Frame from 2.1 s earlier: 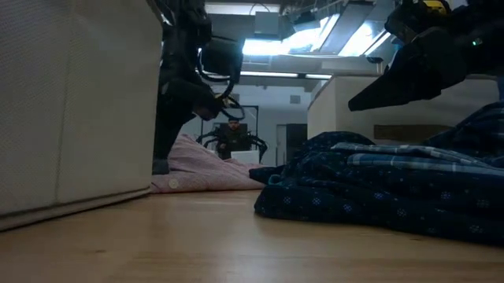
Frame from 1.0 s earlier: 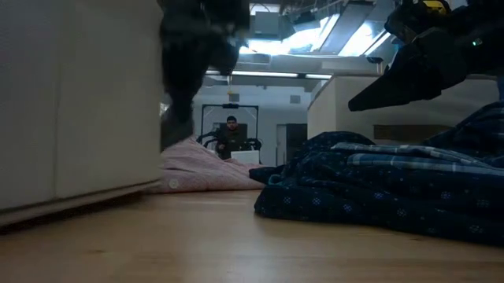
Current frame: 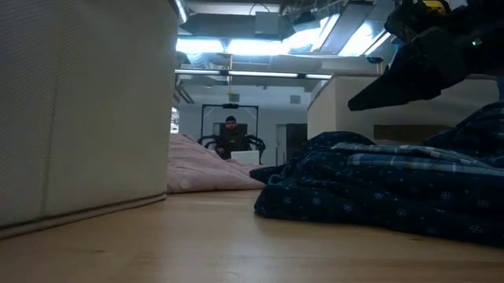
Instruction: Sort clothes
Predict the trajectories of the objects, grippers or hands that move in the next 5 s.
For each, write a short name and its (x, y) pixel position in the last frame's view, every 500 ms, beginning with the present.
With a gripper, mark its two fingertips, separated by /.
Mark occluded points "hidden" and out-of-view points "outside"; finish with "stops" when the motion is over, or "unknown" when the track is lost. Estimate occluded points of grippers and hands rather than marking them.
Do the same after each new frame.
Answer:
beige fabric bin: (83, 109) (83, 109) (83, 109) (83, 109) (83, 109) (83, 109) (79, 109) (75, 109) stops
right gripper: (350, 108)/(349, 103) (350, 108)/(349, 103) (350, 108)/(348, 102) (350, 108)/(348, 102) (350, 107)/(348, 102) (350, 107)/(348, 101) (350, 107)/(348, 102) (350, 108)/(349, 102) (350, 90)/(348, 85) (383, 79)/(379, 73) (478, 100)/(472, 92)

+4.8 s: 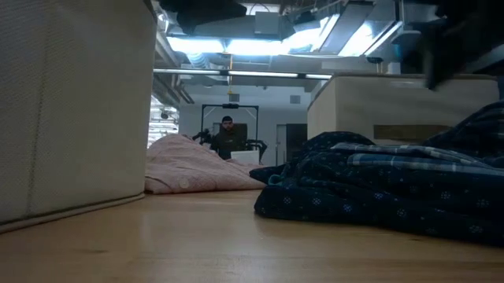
blue plaid shirt: (445, 151) (445, 151) (445, 152) (443, 153) (437, 153) (431, 154) (423, 147) (414, 135) (415, 128) (427, 133) (429, 143)
navy dotted shirt: (382, 191) (382, 191) (382, 191) (380, 191) (374, 191) (368, 191) stops
left gripper: (247, 11)/(242, 6) (247, 14)/(242, 9) (247, 16)/(242, 11) (248, 18)/(243, 13) (250, 22)/(246, 17) (253, 25)/(249, 21) (257, 24)/(253, 18) (261, 20)/(259, 9) (263, 26)/(261, 10) (261, 40)/(259, 20) (260, 42)/(258, 21)
right gripper: (431, 89)/(426, 80) (502, 106)/(495, 98) outside (486, 143)/(478, 140) (461, 144)/(454, 140) (435, 144)/(430, 141) (398, 122)/(393, 118) (353, 84)/(349, 80) (374, 68)/(369, 64) (464, 92)/(456, 88) (500, 125)/(494, 121)

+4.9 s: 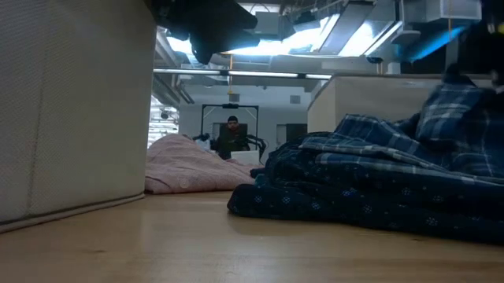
blue plaid shirt: (429, 142) (429, 145) (412, 77) (461, 67) (463, 83) (455, 85) (453, 85) (454, 86) (451, 84) (435, 74) (412, 60)
navy dotted shirt: (366, 191) (366, 191) (366, 186) (375, 137) (353, 126) (346, 124) (343, 124) (343, 124) (343, 125) (341, 136) (339, 152)
left gripper: (260, 42)/(257, 21) (260, 43)/(258, 23) (259, 32)/(257, 19) outside outside outside (333, 9)/(325, 1) (305, 3)/(297, 0) (327, 8)/(322, 3) outside outside
right gripper: (501, 122)/(495, 118) (495, 149)/(487, 144) (434, 31)/(427, 27) outside outside outside outside outside outside outside outside

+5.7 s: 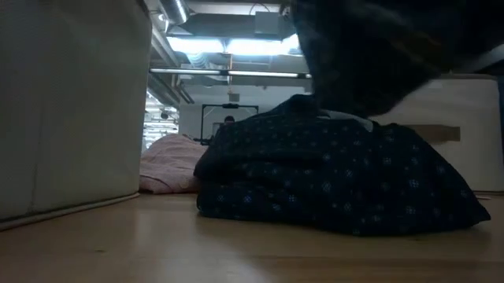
blue plaid shirt: (382, 41) (211, 28) (206, 25) (210, 38) (176, 87) (168, 98) (168, 98) (168, 98) (172, 99) (178, 100) (174, 96)
right gripper: outside outside outside outside outside outside outside (366, 132)/(359, 118) (356, 146)/(348, 130) (340, 169)/(331, 149) (332, 166)/(324, 149)

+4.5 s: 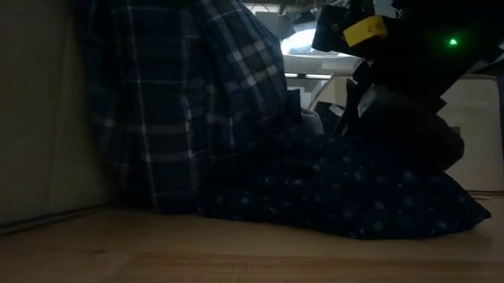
blue plaid shirt: (178, 100) (174, 96) (169, 93) (214, 53) (214, 83) (213, 83) (209, 81) (206, 80) stops
navy dotted shirt: (336, 180) (335, 180) (333, 179) (329, 178) (329, 178) (327, 178) stops
right gripper: (340, 169)/(331, 149) (332, 166)/(324, 149) (323, 164)/(318, 148) (323, 164)/(318, 148) (323, 164)/(318, 148) (319, 164)/(315, 148) stops

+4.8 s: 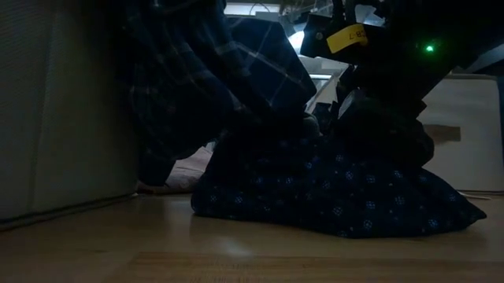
blue plaid shirt: (206, 80) (198, 87) (198, 83) (179, 36) hidden hidden hidden hidden hidden hidden hidden

